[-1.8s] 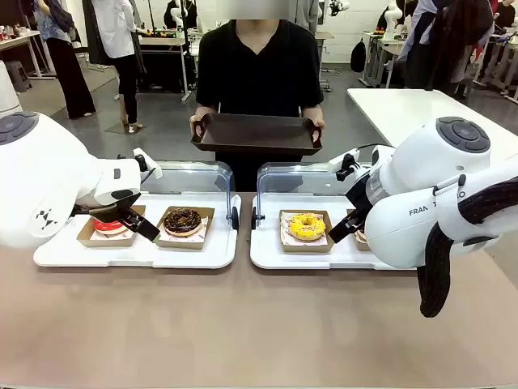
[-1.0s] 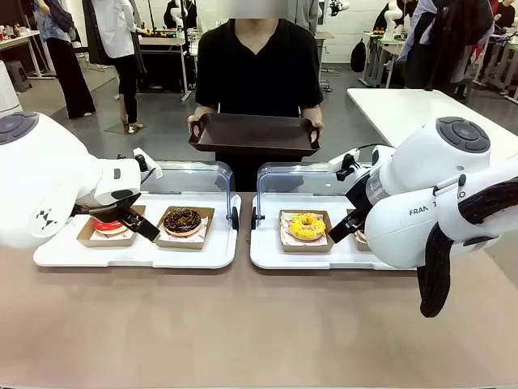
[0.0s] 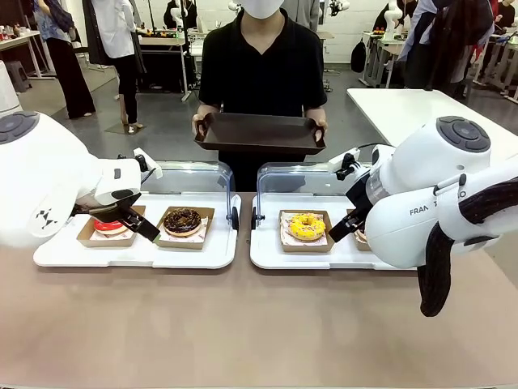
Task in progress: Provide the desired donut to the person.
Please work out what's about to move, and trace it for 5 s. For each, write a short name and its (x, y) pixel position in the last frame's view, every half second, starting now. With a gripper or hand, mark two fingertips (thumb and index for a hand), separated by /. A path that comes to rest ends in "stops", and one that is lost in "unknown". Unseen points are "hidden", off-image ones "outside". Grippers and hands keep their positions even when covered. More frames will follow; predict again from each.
hand on the right: (319, 123)/(318, 139) (319, 123)/(318, 139) (318, 123)/(317, 138) (317, 122)/(317, 138) (316, 123)/(316, 138) (316, 123)/(316, 138) (317, 122)/(317, 138) (317, 122)/(317, 137) (316, 122)/(316, 137) (315, 121)/(315, 136) (338, 101)/(345, 102)
robot's left gripper: (154, 239)/(129, 222) (154, 209)/(128, 190) (147, 171)/(119, 151) (148, 175)/(120, 156) (142, 167)/(116, 152) (89, 129)/(81, 125) (35, 116)/(45, 107) outside/(15, 120) outside/(13, 121) stops
robot's right gripper: (359, 221)/(332, 239) (371, 187)/(340, 204) (380, 158)/(347, 179) (380, 161)/(347, 180) (391, 164)/(364, 181) (427, 134)/(433, 144) (455, 143)/(469, 151) (480, 145)/(498, 154) (487, 144)/(505, 154) stops

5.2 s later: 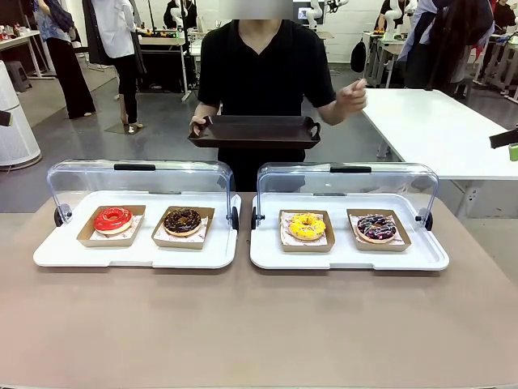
dark brown serving tray: (254, 132) (253, 131) (251, 133) (252, 133) (248, 134) (244, 135) (240, 136) (236, 136) (238, 137) (240, 139) (243, 139)
hand on the left: (205, 122)/(197, 134) (205, 121)/(197, 133) (204, 122)/(196, 135) (204, 122)/(196, 135) (200, 122)/(192, 135) (195, 122)/(187, 135) (191, 123)/(183, 136) (189, 124)/(180, 137) (191, 125)/(182, 138) (193, 125)/(184, 138) (196, 126)/(188, 139)
hand on the right: (354, 88)/(365, 80) (397, 122)/(403, 140) (388, 129)/(397, 157) (391, 130)/(399, 159) (387, 130)/(394, 158) (381, 131)/(389, 158) (376, 130)/(384, 156) (372, 126)/(380, 154) (374, 128)/(381, 155) (376, 130)/(382, 156) (378, 131)/(384, 157)
robot's right gripper: (490, 144)/(508, 154) (490, 144)/(508, 154) (490, 144)/(508, 154) (490, 144)/(508, 154) (490, 144)/(508, 154) (485, 147)/(503, 157) (453, 164)/(468, 177) (442, 198)/(455, 214) (441, 216)/(454, 234) (440, 214)/(454, 231) (419, 224)/(431, 245)

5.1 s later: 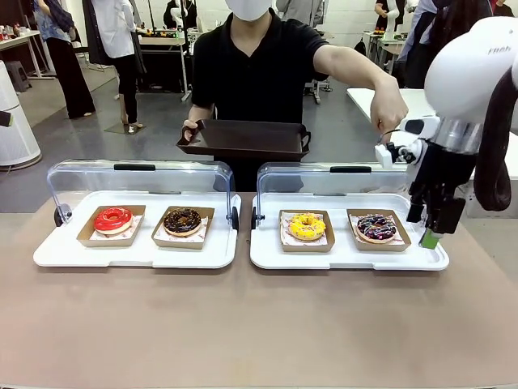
robot's right gripper: (413, 224)/(426, 248) (403, 236)/(421, 262) (399, 234)/(415, 259) (396, 234)/(412, 259) (378, 230)/(390, 256) (365, 229)/(375, 255) (360, 234)/(369, 260) (356, 239)/(363, 260) (358, 245)/(361, 254) (360, 248)/(360, 248) (361, 246)/(361, 246)

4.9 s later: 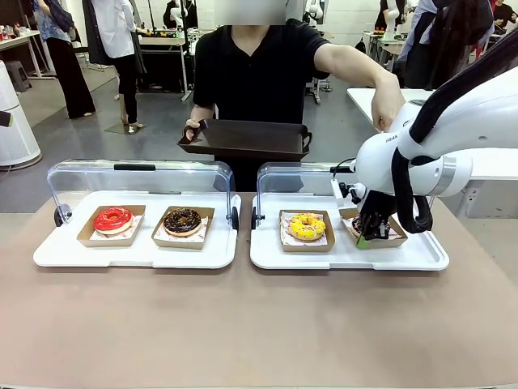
purple drizzled donut in paper box: (372, 227) (391, 236) (398, 214) (403, 184) (406, 160) (402, 157) (402, 157) (402, 157) (397, 148) (373, 110) (349, 117)
dark brown serving tray: (244, 140) (244, 140) (247, 137) (252, 134) (255, 131) (251, 128) (250, 137) (250, 142) stops
hand on the left: (199, 126)/(190, 139) (199, 126)/(190, 139) (201, 123)/(192, 136) (203, 120)/(194, 132) (203, 116)/(195, 129) (194, 113)/(186, 127) (185, 122)/(176, 138) (185, 126)/(174, 143) stops
hand on the right: (378, 130)/(384, 156) (377, 118)/(386, 127) (358, 118)/(366, 127) (334, 120)/(340, 133) (316, 120)/(320, 137) (319, 116)/(322, 134) (327, 122)/(327, 144) (328, 126)/(329, 148) stops
robot's right gripper: (360, 246)/(360, 247) (375, 248)/(376, 249) (398, 248)/(398, 249) (400, 200)/(400, 201) (380, 170)/(380, 170) (378, 167)/(378, 168) (378, 167)/(378, 168) (378, 167)/(378, 168) (377, 166)/(377, 167) (335, 107)/(335, 108) (283, 105)/(283, 105)

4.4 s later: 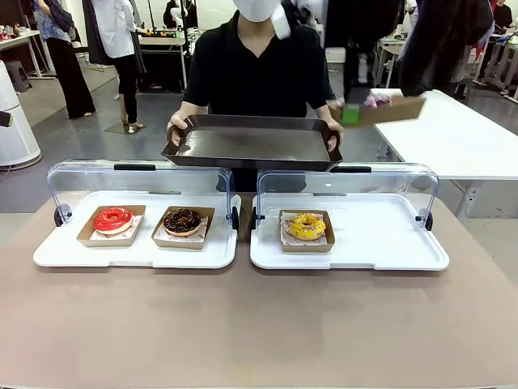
purple drizzled donut in paper box: (377, 109) (354, 115) (331, 122) (308, 129) (308, 136) (307, 139) (304, 139) (303, 138) (303, 131) stops
dark brown serving tray: (252, 143) (252, 142) (253, 142) (253, 141) (252, 141) (250, 141) (247, 142) (247, 141) (251, 135) (258, 131) (263, 133)
hand on the left: (186, 126)/(176, 143) (185, 125)/(177, 143) (183, 124)/(178, 143) (181, 122)/(178, 143) (181, 122)/(177, 142) (179, 123)/(175, 142) (176, 124)/(173, 143) (176, 124)/(172, 143) (184, 119)/(180, 136) (196, 116)/(193, 131) (202, 119)/(201, 133)
hand on the right: (329, 126)/(331, 148) (330, 125)/(332, 148) (331, 125)/(333, 147) (332, 125)/(333, 147) (331, 125)/(332, 146) (329, 125)/(330, 145) (326, 124)/(329, 143) (325, 123)/(330, 140) (322, 119)/(328, 135) stops
robot's right gripper: (346, 120)/(346, 120) (289, 101)/(289, 101) (283, 121)/(283, 121) (283, 138)/(282, 139) (290, 127)/(284, 150) (290, 127)/(284, 149) (292, 127)/(286, 150) (356, 120)/(360, 143) (460, 170)/(481, 201) (477, 188)/(497, 220) (477, 188)/(497, 220)

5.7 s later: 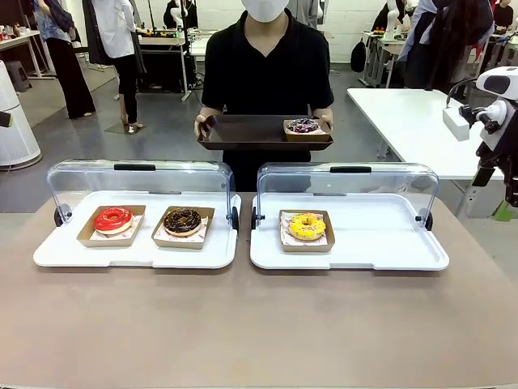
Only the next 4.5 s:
hand on the left: (205, 120)/(204, 134) (206, 120)/(205, 135) (207, 119)/(206, 134) (208, 119)/(207, 134) (209, 118)/(208, 133) (187, 117)/(183, 132) (131, 115)/(121, 131) (99, 122)/(87, 142) (99, 134)/(90, 160) (95, 135)/(87, 161)
robot's left gripper: outside/(10, 123) outside/(10, 123) outside/(10, 123) outside/(10, 123) outside/(10, 123) outside/(10, 123) outside/(10, 123) outside/(10, 123) outside/(11, 124) outside/(14, 163)
robot's right gripper: (477, 188)/(497, 220) (474, 180)/(493, 209) (485, 145)/(510, 167) outside outside stops

